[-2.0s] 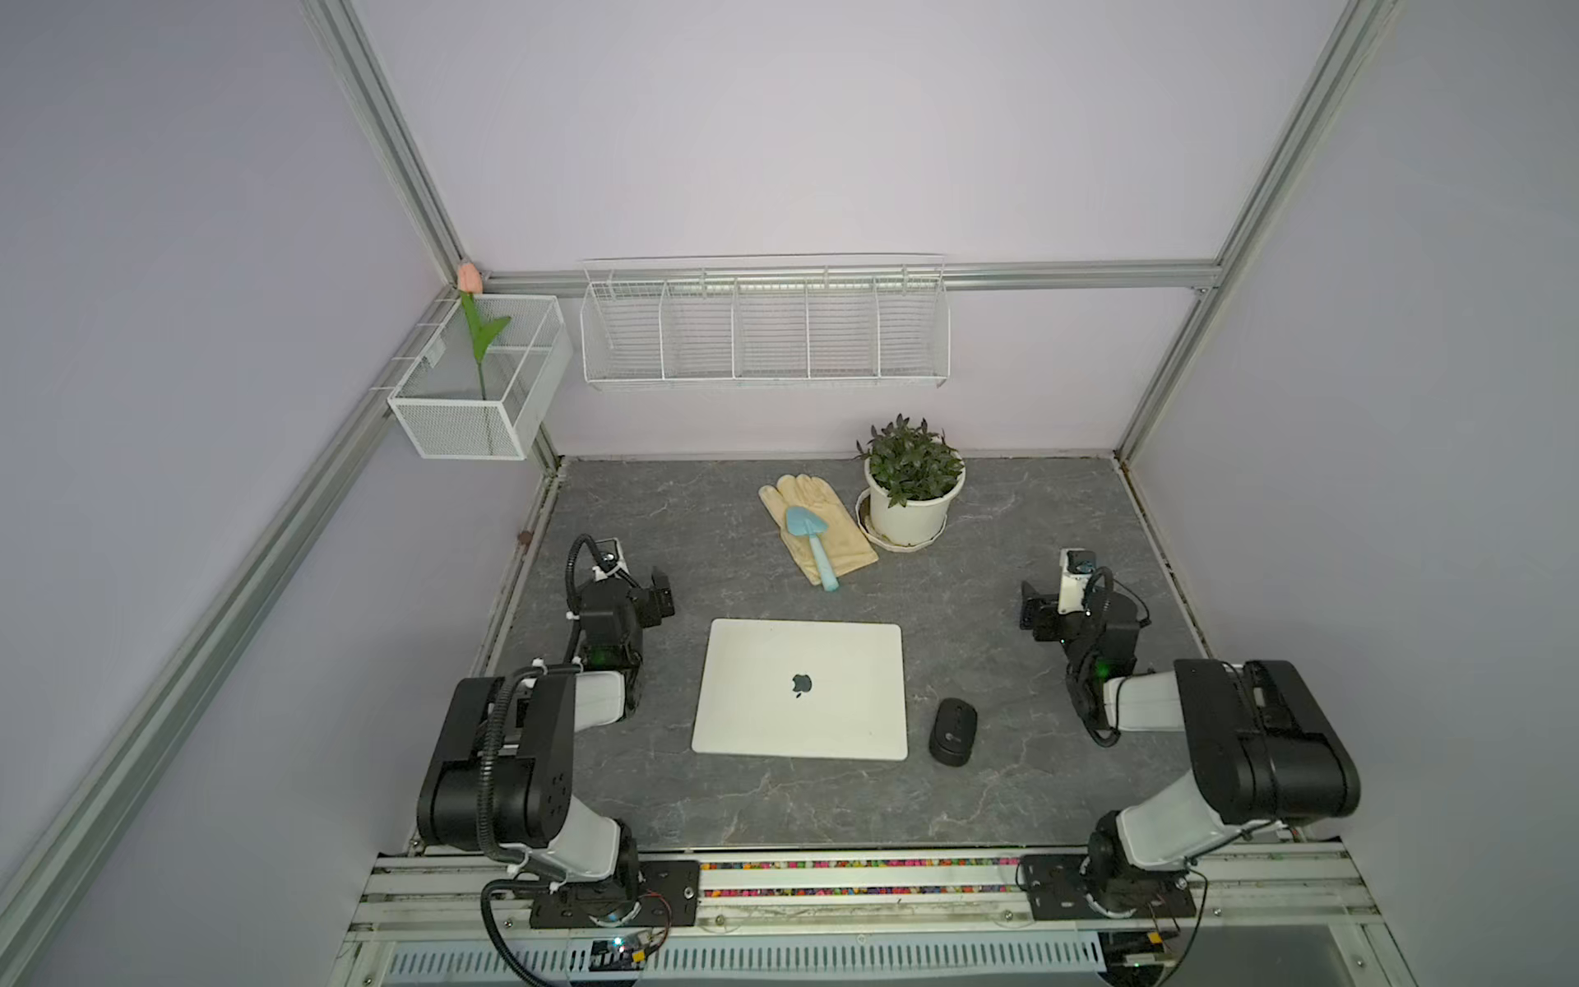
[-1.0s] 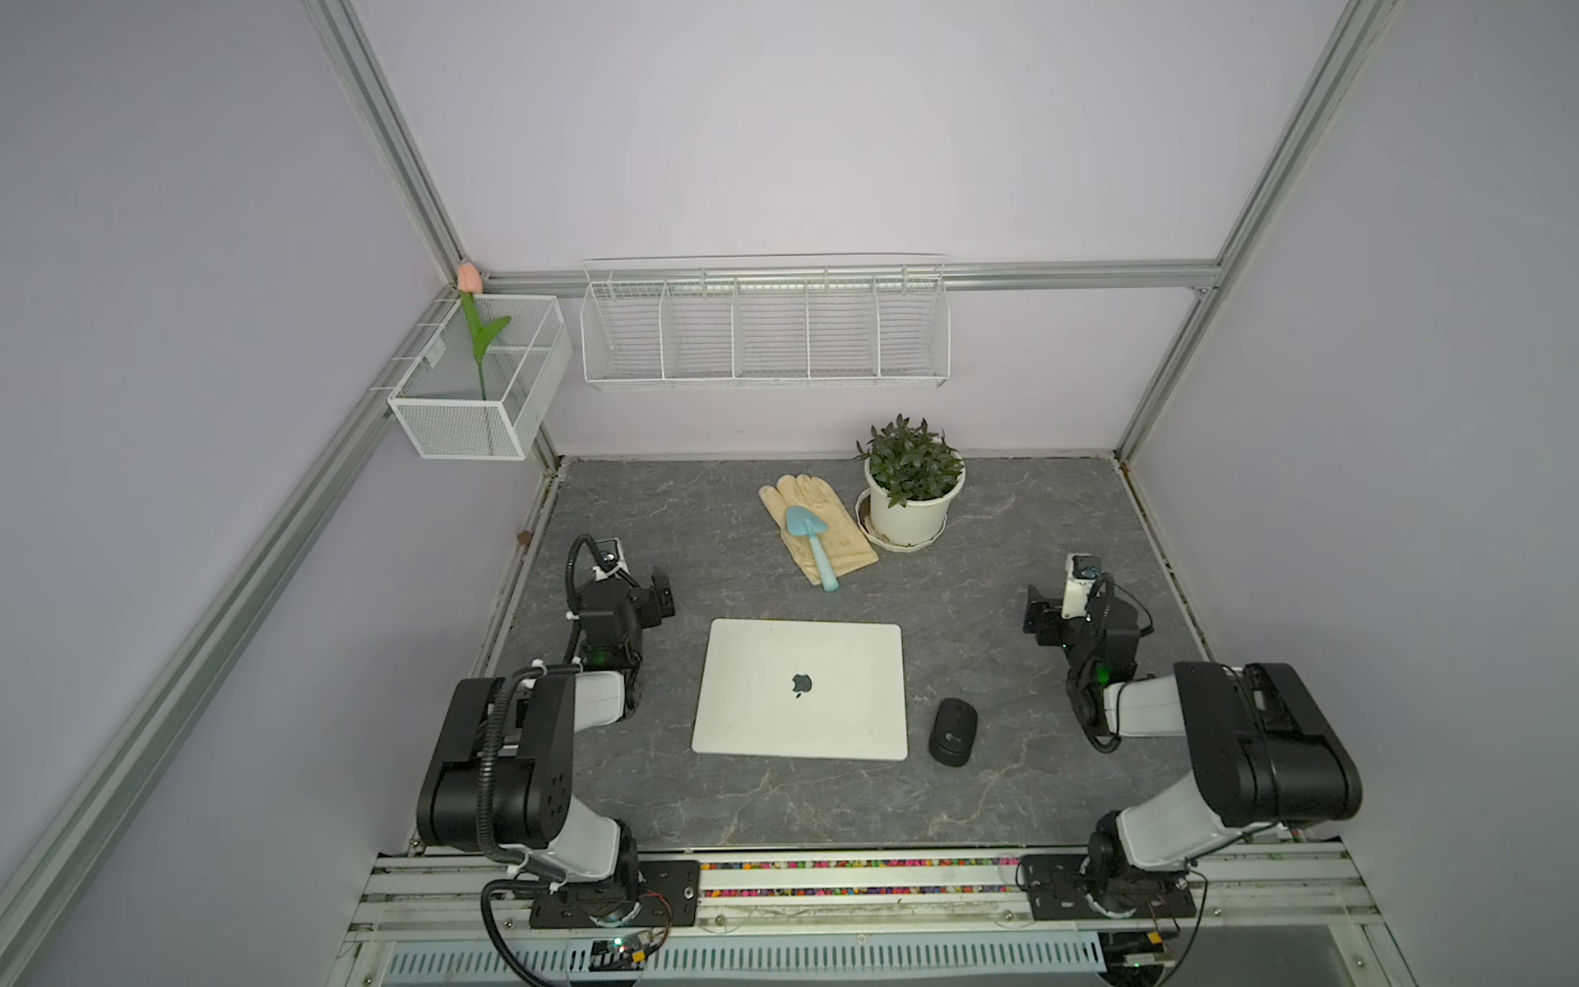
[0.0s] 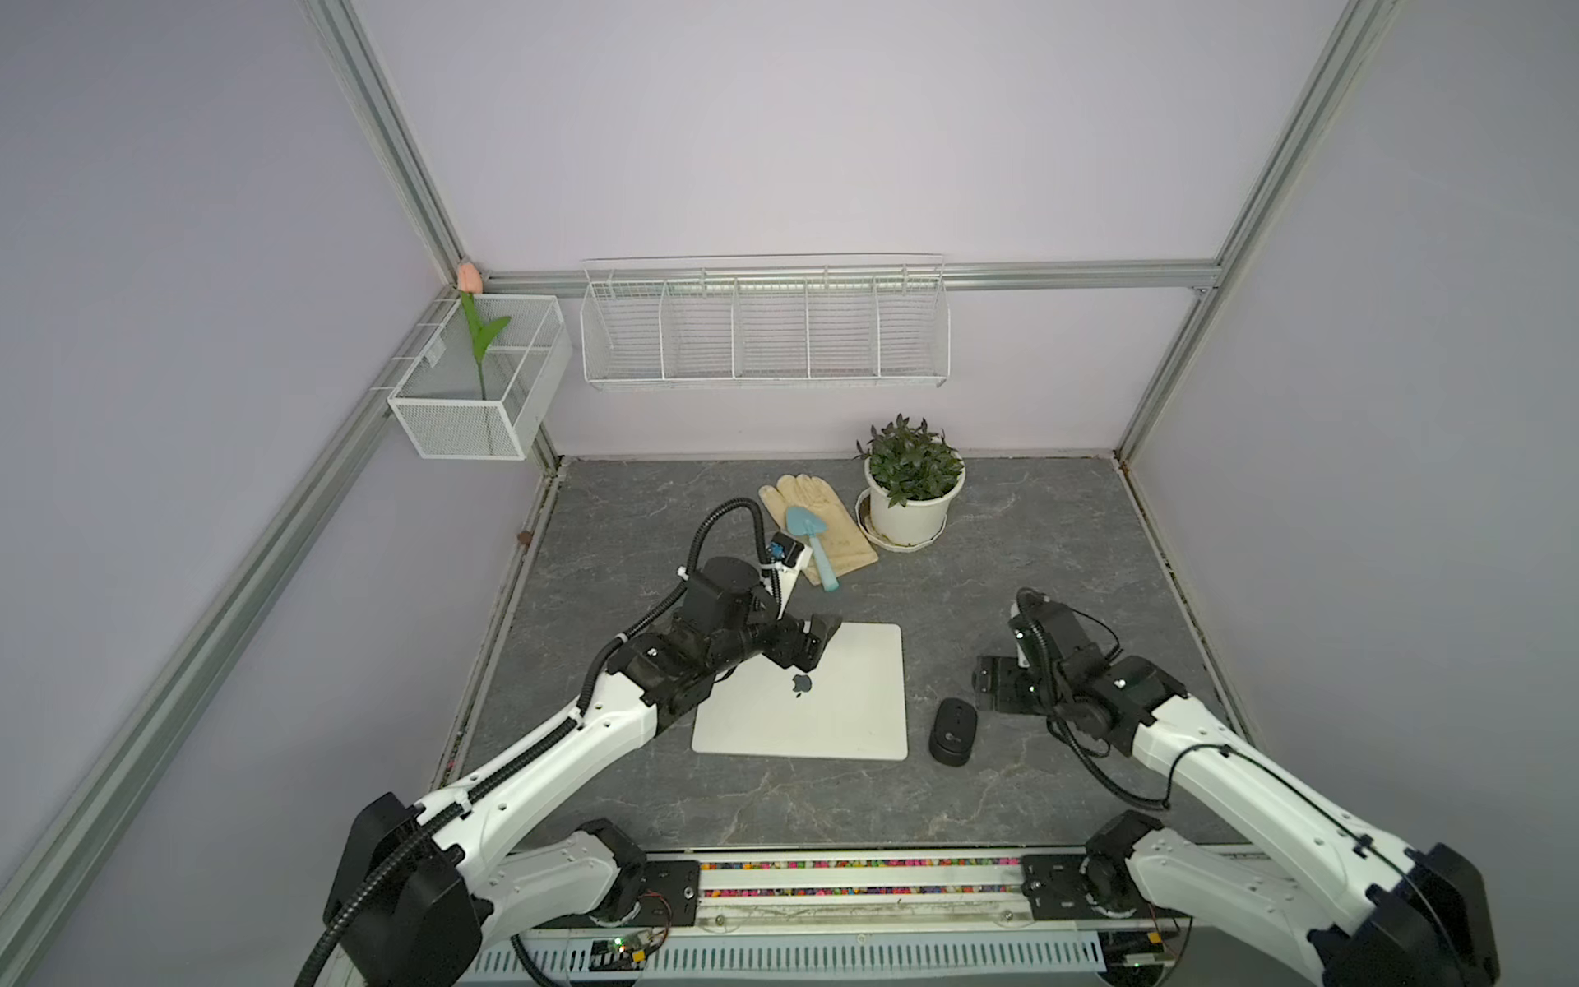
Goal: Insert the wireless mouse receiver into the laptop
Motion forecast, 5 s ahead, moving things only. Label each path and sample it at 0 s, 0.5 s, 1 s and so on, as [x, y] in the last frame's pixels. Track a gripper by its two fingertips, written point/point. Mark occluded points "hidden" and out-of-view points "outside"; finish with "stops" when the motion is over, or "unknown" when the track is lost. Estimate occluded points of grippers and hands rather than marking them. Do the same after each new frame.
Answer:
black wireless mouse: [952, 730] [952, 730] [952, 730] [952, 726] [940, 685] [924, 671] [907, 658] [901, 652] [885, 629] [850, 610] [847, 621]
robot's left gripper: [784, 588]/[837, 620] [779, 616]/[833, 641] [776, 616]/[831, 640] [779, 621]/[834, 644] [840, 642]/[880, 652] [869, 653]/[900, 651] [890, 661]/[913, 658] [904, 662]/[912, 661] [877, 618]/[887, 614] [847, 609]/[857, 600] [844, 623]/[853, 614]
robot's right gripper: [976, 677]/[1034, 682] [949, 730]/[1010, 734] [926, 727]/[985, 733] [934, 728]/[972, 731] [921, 695]/[954, 685] [903, 682]/[933, 665] [887, 674]/[917, 655] [883, 678]/[917, 655] [886, 676]/[931, 632] [868, 668]/[904, 622] [851, 648]/[880, 614]

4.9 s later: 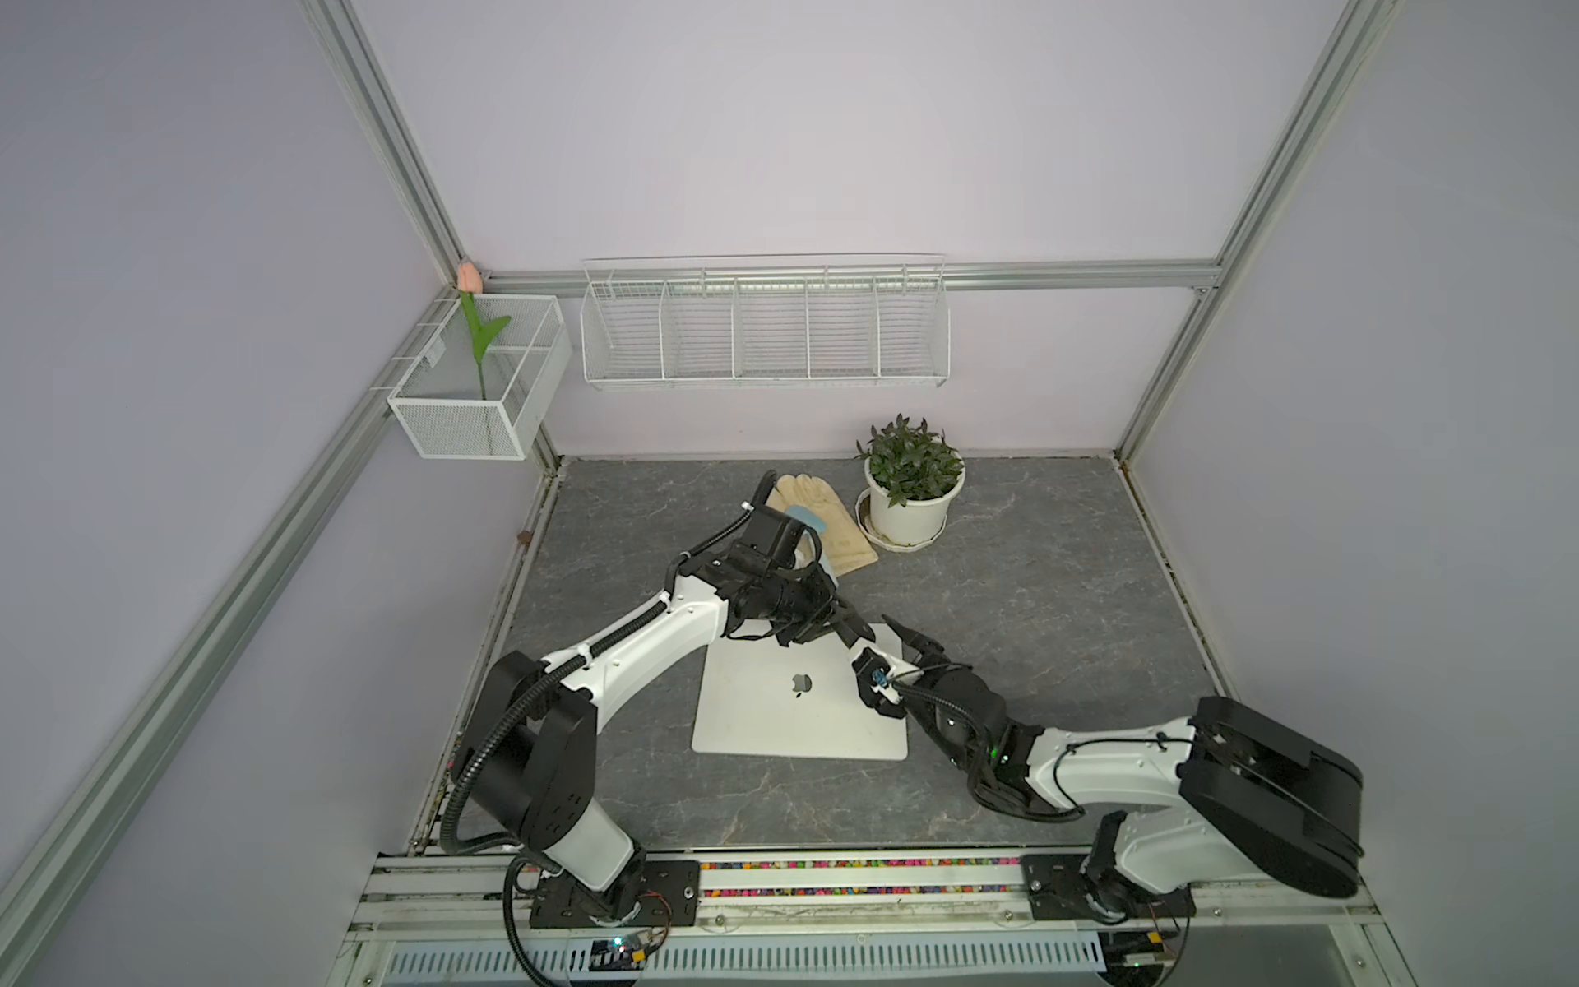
black wireless mouse: [846, 622] [851, 617] [854, 614] [886, 625] [903, 647] [876, 651] [868, 644] [873, 642] [873, 627] stops
black mouse battery cover: hidden hidden hidden hidden hidden [891, 659] [883, 651] [888, 649] [890, 630] stops
robot's left gripper: [843, 624]/[852, 615] [846, 623]/[855, 613] [847, 621]/[861, 606] [793, 563]/[829, 550] [813, 626]/[841, 644] [841, 628]/[859, 644] [858, 641]/[864, 646] [865, 639]/[871, 643] [857, 623]/[864, 623] stops
robot's right gripper: [854, 652]/[884, 617] [853, 640]/[874, 618] [859, 633]/[875, 617] [900, 638]/[917, 625] [902, 667]/[908, 663] [886, 663]/[888, 662] [876, 654]/[877, 654] [872, 650]/[875, 648] [882, 656]/[901, 646] [881, 651]/[905, 641] [876, 640]/[900, 630]

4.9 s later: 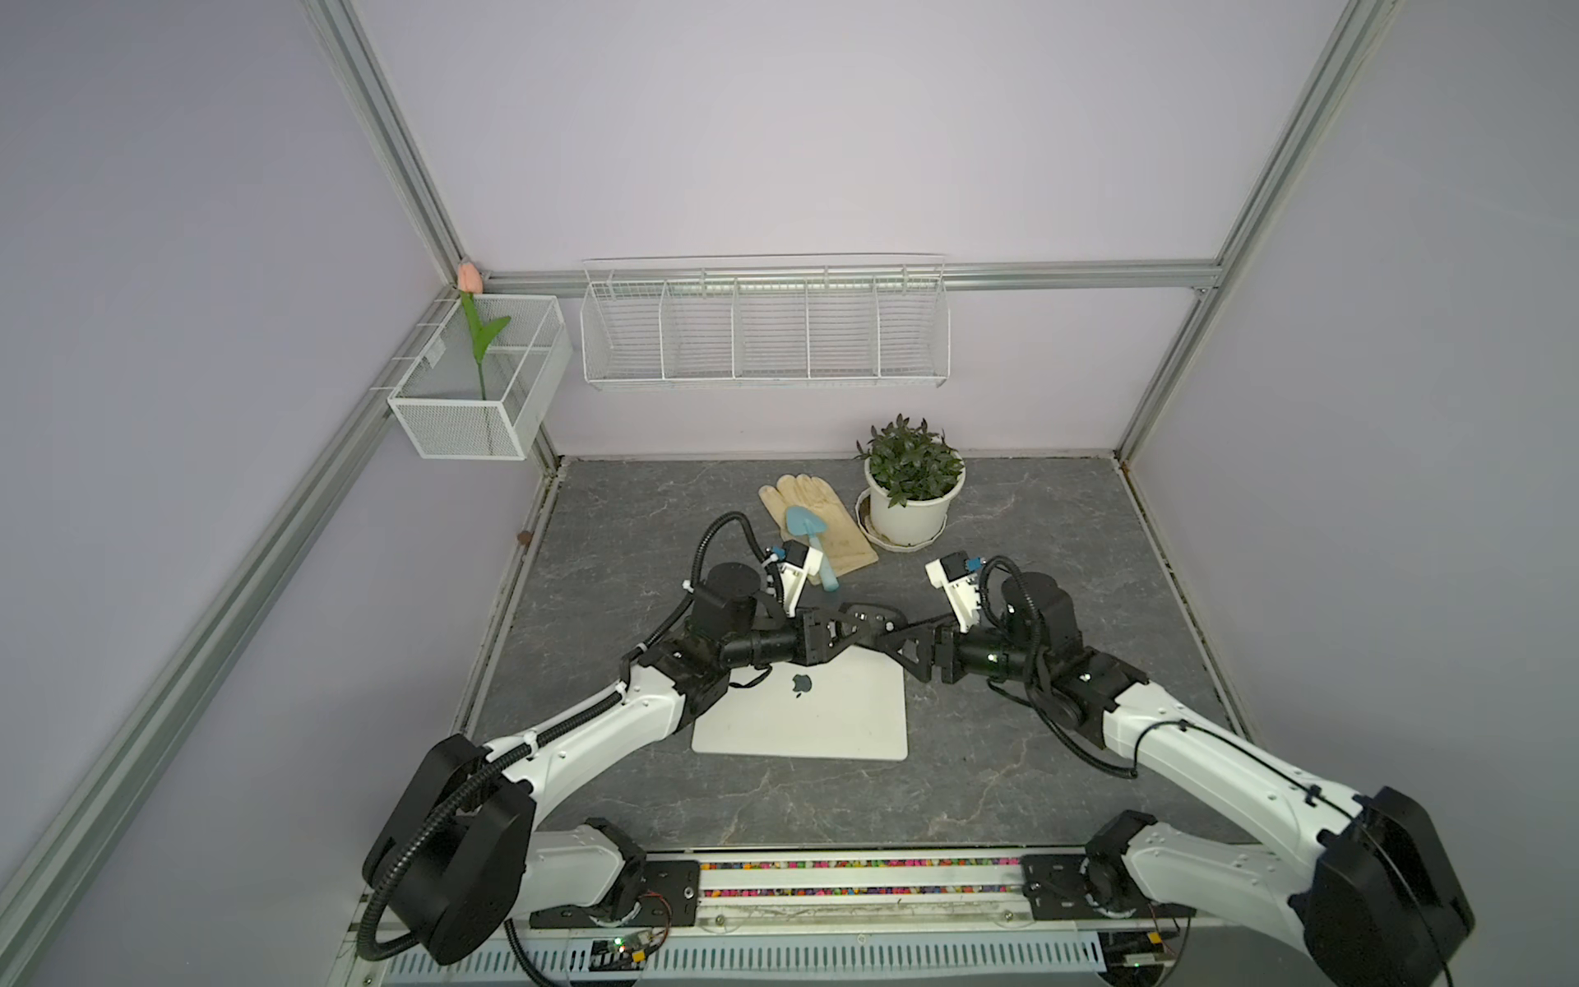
black wireless mouse: [871, 624] [873, 629] [876, 632] [861, 632] [846, 632] [834, 633] [833, 640] [832, 646] [839, 677] [845, 697] [846, 696]
black mouse battery cover: [888, 627] [891, 632] [896, 634] [942, 677] [989, 721] [1026, 755] stops
tiny USB receiver: hidden hidden hidden hidden hidden [851, 635] [850, 642] [849, 649] [856, 683] [863, 703] [864, 701]
robot's left gripper: [858, 628]/[866, 628] [861, 631]/[868, 632] [861, 631]/[868, 631] [857, 633]/[865, 633] [841, 636]/[851, 635] [822, 633]/[833, 633] [813, 641]/[824, 641] [814, 643]/[825, 644] [831, 680]/[841, 681] [832, 701]/[842, 700] [836, 697]/[845, 696]
robot's right gripper: [878, 642]/[902, 632] [874, 639]/[891, 632] [879, 638]/[893, 632] [901, 633]/[905, 632] [917, 640]/[924, 638] [982, 677]/[1032, 683] [1010, 735]/[1076, 756] [989, 742]/[1053, 776] [925, 690]/[969, 713] [881, 676]/[909, 689] [852, 679]/[878, 690]

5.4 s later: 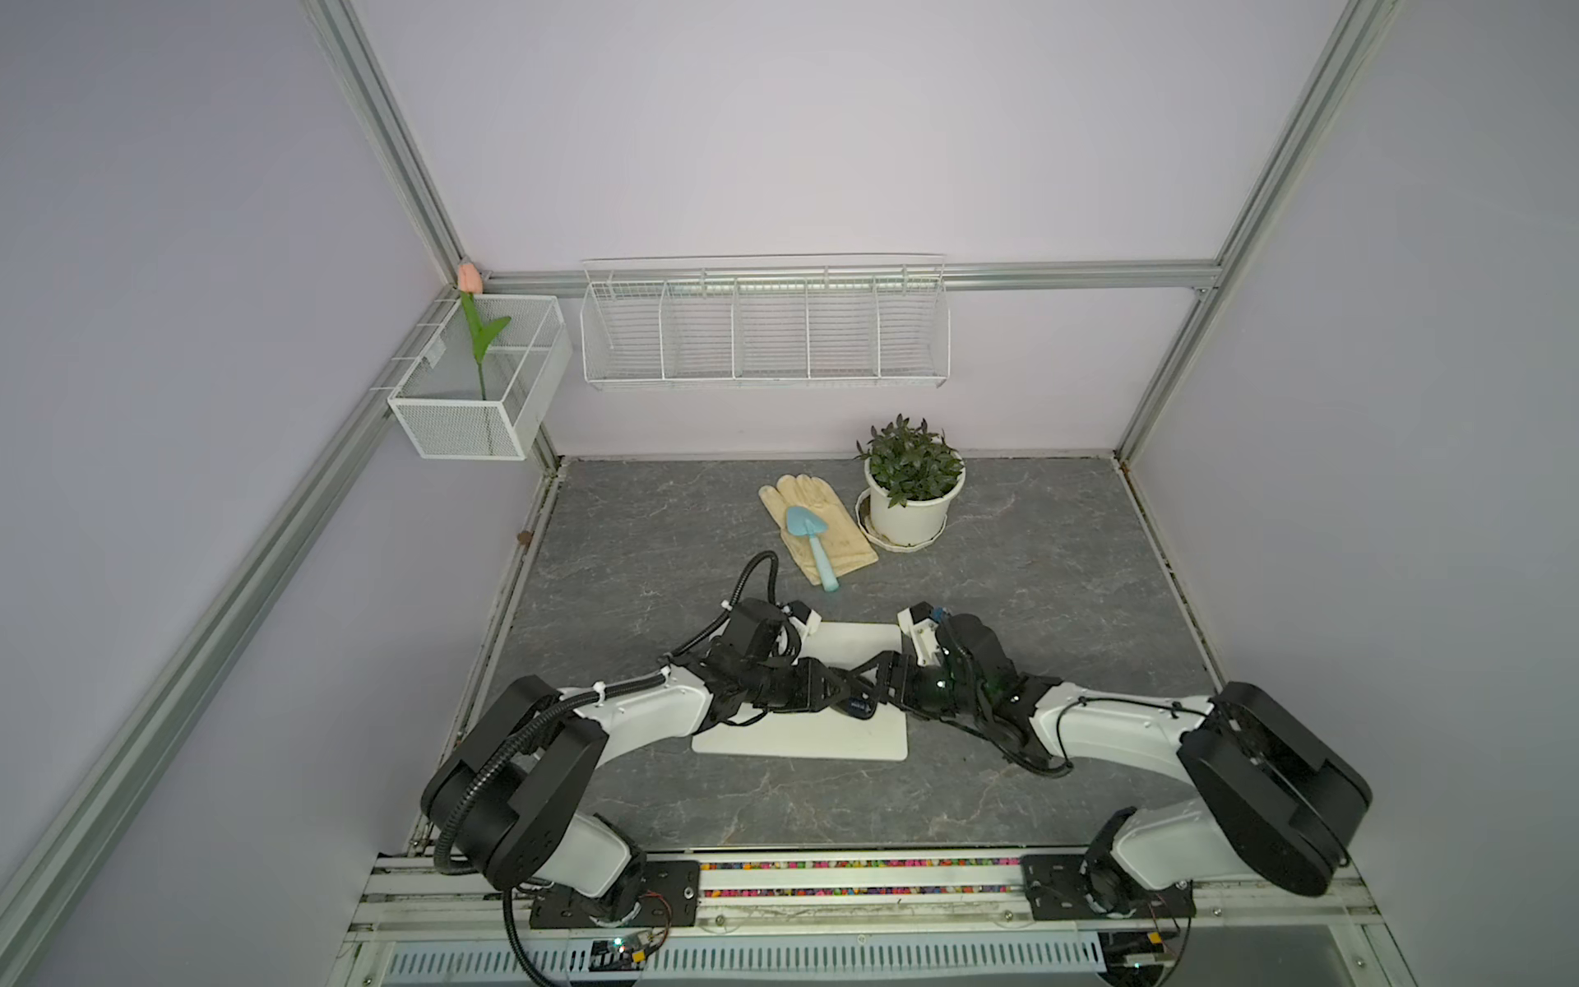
black wireless mouse: [846, 693] [844, 691] [844, 688] [844, 681] [854, 684] [864, 687] [883, 749] [877, 777] [865, 786] stops
tiny USB receiver: [864, 698] [861, 696] [861, 693] [859, 686] [887, 698] [916, 711] stops
robot's left gripper: [836, 694]/[846, 693] [835, 690]/[845, 689] [836, 690]/[846, 689] [837, 684]/[846, 683] [843, 680]/[853, 679] [855, 687]/[864, 687] [877, 746]/[887, 747] [875, 790]/[885, 790] [838, 792]/[862, 792] [783, 768]/[839, 764] [733, 766]/[787, 737]
robot's right gripper: [847, 677]/[874, 690] [845, 674]/[870, 687] [845, 678]/[871, 691] [846, 670]/[867, 683] [857, 668]/[876, 680] [876, 662]/[892, 669] [939, 660]/[965, 676] [951, 671]/[981, 688] [951, 675]/[983, 693] [936, 667]/[979, 683] [898, 655]/[942, 664]

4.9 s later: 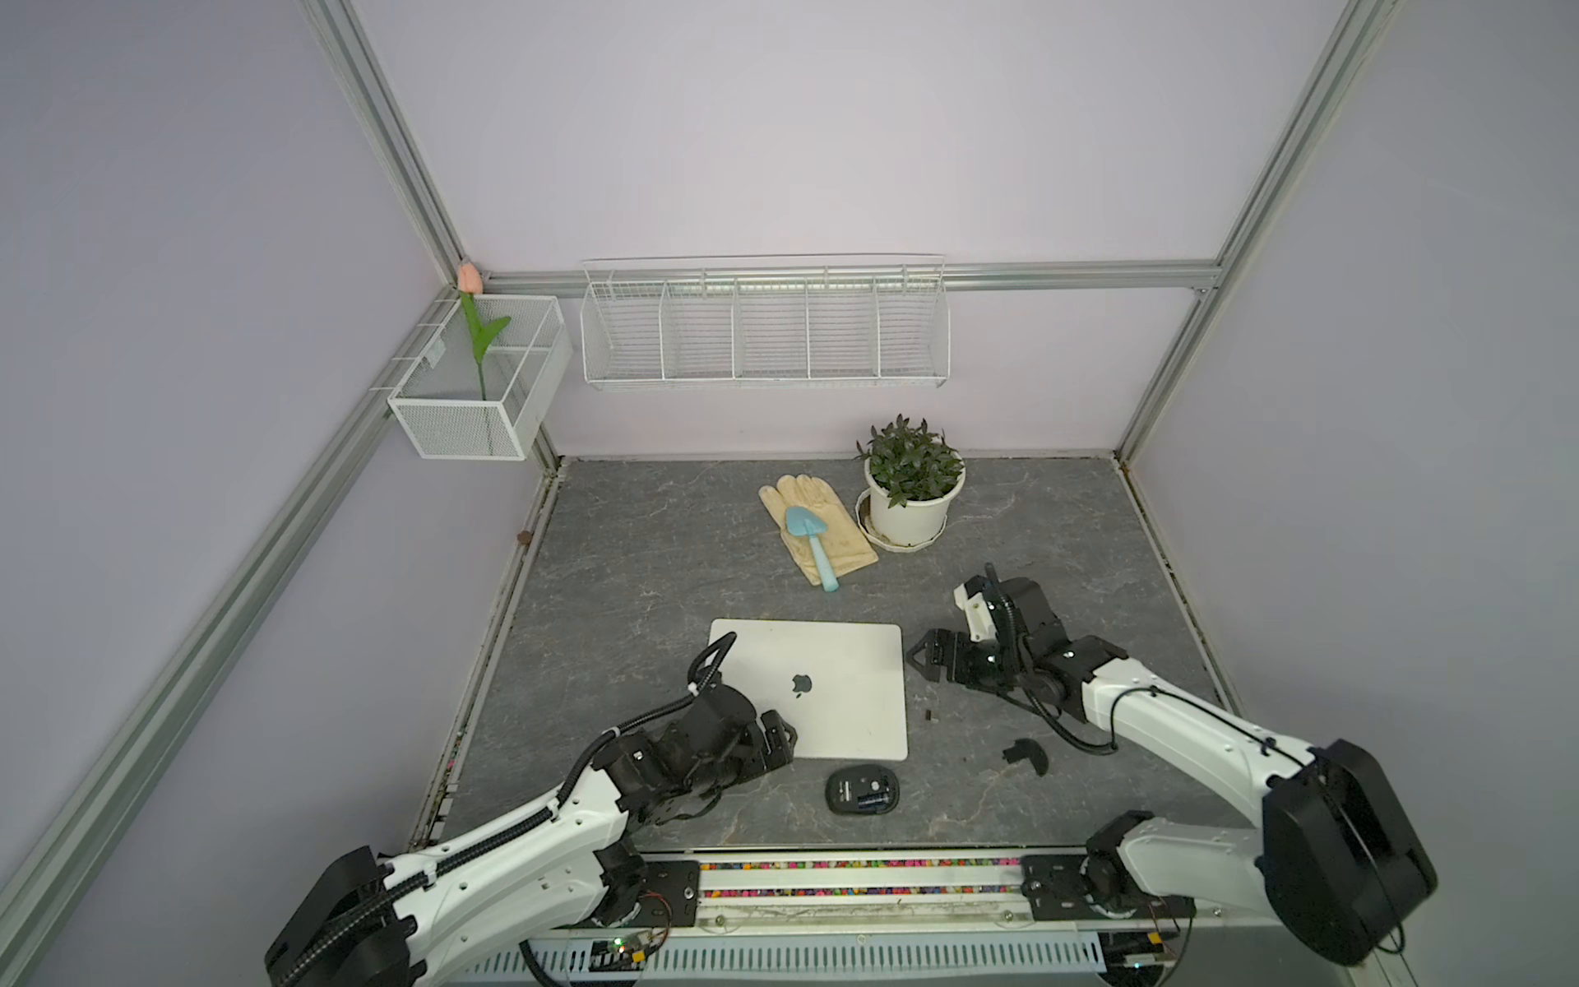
closed silver laptop: [802, 688] [800, 681] [792, 663] [787, 651] stops
robot's left gripper: [737, 761]/[792, 735] [732, 746]/[779, 708] [696, 704]/[741, 663] [712, 676]/[758, 641] [695, 684]/[747, 654] stops
robot's right gripper: [908, 657]/[952, 667] [869, 664]/[909, 670] [849, 679]/[882, 681] [848, 684]/[883, 684] [912, 700]/[955, 697] [924, 727]/[961, 722] [910, 727]/[944, 723] [895, 727]/[924, 724] [872, 709]/[906, 703] [920, 705]/[922, 674] [957, 719]/[941, 688]

